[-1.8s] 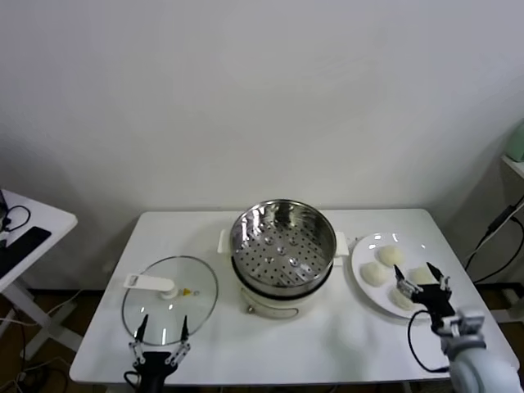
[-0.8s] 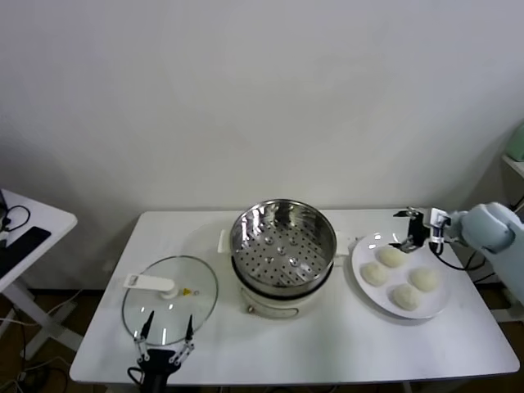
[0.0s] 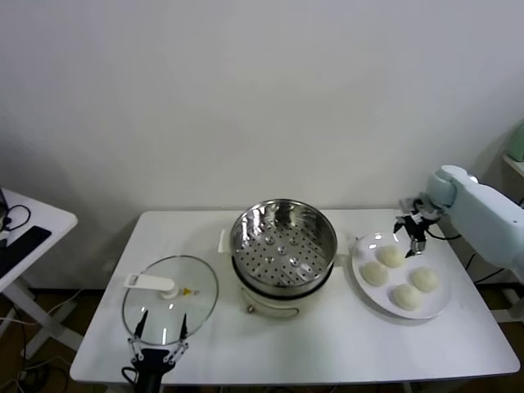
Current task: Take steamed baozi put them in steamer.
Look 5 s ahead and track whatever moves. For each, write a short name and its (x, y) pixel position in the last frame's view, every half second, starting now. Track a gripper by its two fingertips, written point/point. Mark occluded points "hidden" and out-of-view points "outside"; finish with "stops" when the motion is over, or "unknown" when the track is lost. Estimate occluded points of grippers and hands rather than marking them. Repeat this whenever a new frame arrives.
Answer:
white baozi: (391, 255) (391, 255) (390, 255) (390, 240) (390, 225) (367, 198) (313, 188) (290, 208) (286, 220) (283, 223) (281, 226)
robot's right gripper: (395, 237)/(405, 262) (389, 243)/(399, 267) (387, 244)/(396, 269) (389, 247)/(395, 266) (392, 232)/(399, 249) (355, 179)/(366, 196) (291, 181)/(310, 194) (281, 209)/(301, 217) (273, 220)/(293, 227) (266, 217)/(293, 226) (283, 206)/(310, 218)

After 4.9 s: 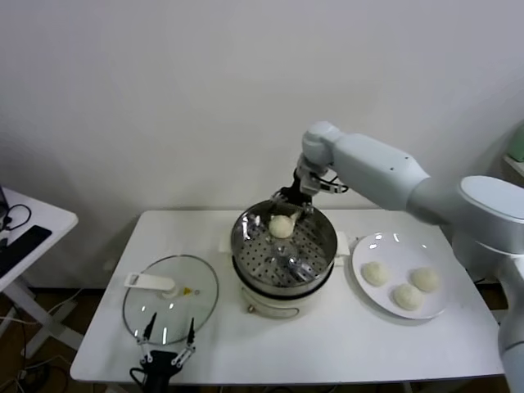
white baozi: (374, 273) (374, 273) (374, 273) (374, 273) (373, 273) (374, 272) (376, 258) (379, 234) (331, 223) (272, 214) (261, 238)
robot's right gripper: (275, 212)/(302, 222) (334, 192)/(356, 215) (374, 232)/(384, 260) (380, 254)/(386, 281) (371, 259)/(375, 286) (373, 262)/(377, 286) (376, 260)/(381, 282) (377, 226)/(384, 249) (326, 192)/(332, 218) (268, 207)/(274, 232) (259, 230)/(265, 254)

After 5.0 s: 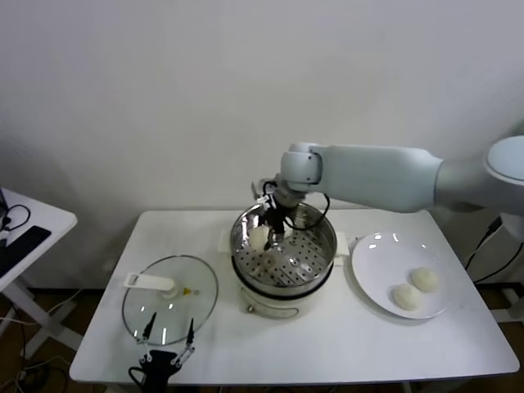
white baozi: (261, 238) (259, 242) (257, 246) stops
white baozi: (406, 296) (406, 296) (406, 296) (406, 296) (406, 296) (406, 296) (405, 296) (405, 293) (401, 270) (365, 225) (311, 227)
robot's right gripper: (259, 230)/(265, 254) (254, 234)/(261, 261) (282, 223)/(292, 251) (365, 232)/(380, 261) (402, 268)/(416, 298) (408, 280)/(420, 310) (401, 280)/(411, 309) (400, 282)/(408, 305) (400, 270)/(409, 291) (358, 206)/(373, 227) (296, 222)/(319, 236)

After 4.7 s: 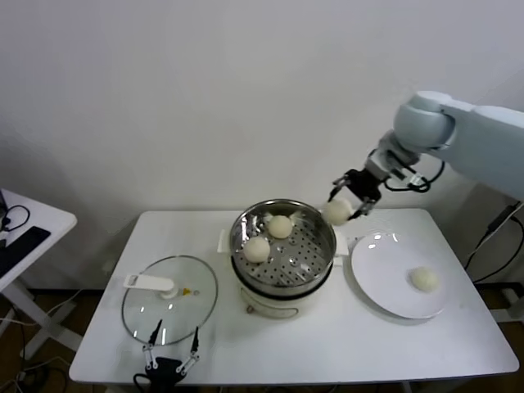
white baozi: (337, 211) (293, 237) (285, 264) (281, 270) stops
robot's right gripper: (327, 205)/(346, 224) (282, 235)/(306, 246) (273, 262)/(297, 269) (269, 270)/(295, 276) (280, 253)/(313, 264) (345, 229)/(370, 255) (398, 239)/(415, 267) (416, 252)/(431, 280) (421, 264)/(435, 291) (418, 267)/(429, 290) (420, 262)/(430, 283)

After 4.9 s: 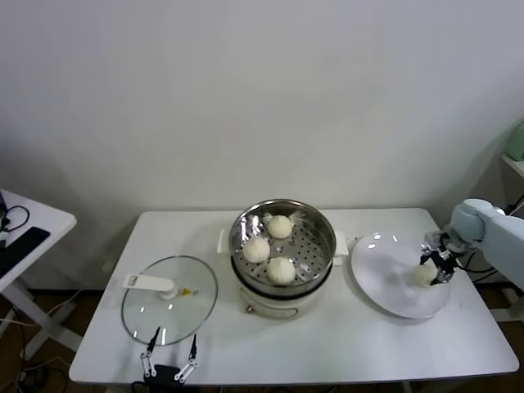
white baozi: (426, 274) (389, 255) (353, 236) (322, 224) (311, 240) (307, 246) stops
robot's left gripper: (158, 328)/(193, 335) (159, 326)/(194, 332) (160, 325)/(195, 331) (158, 324)/(193, 330) (157, 325)/(192, 331) (157, 325)/(192, 331) (156, 326)/(191, 332) (157, 326)/(192, 332) (158, 322)/(193, 329) (158, 319)/(193, 325) (159, 316)/(193, 322)
robot's right gripper: (420, 265)/(430, 286) (402, 233)/(413, 254) (351, 205)/(362, 229) (316, 214)/(326, 237) (306, 232)/(316, 254) (303, 237)/(312, 258) (306, 229)/(319, 257) (303, 190)/(306, 221) (309, 157)/(292, 186) (336, 174)/(307, 192) (389, 232)/(354, 237)

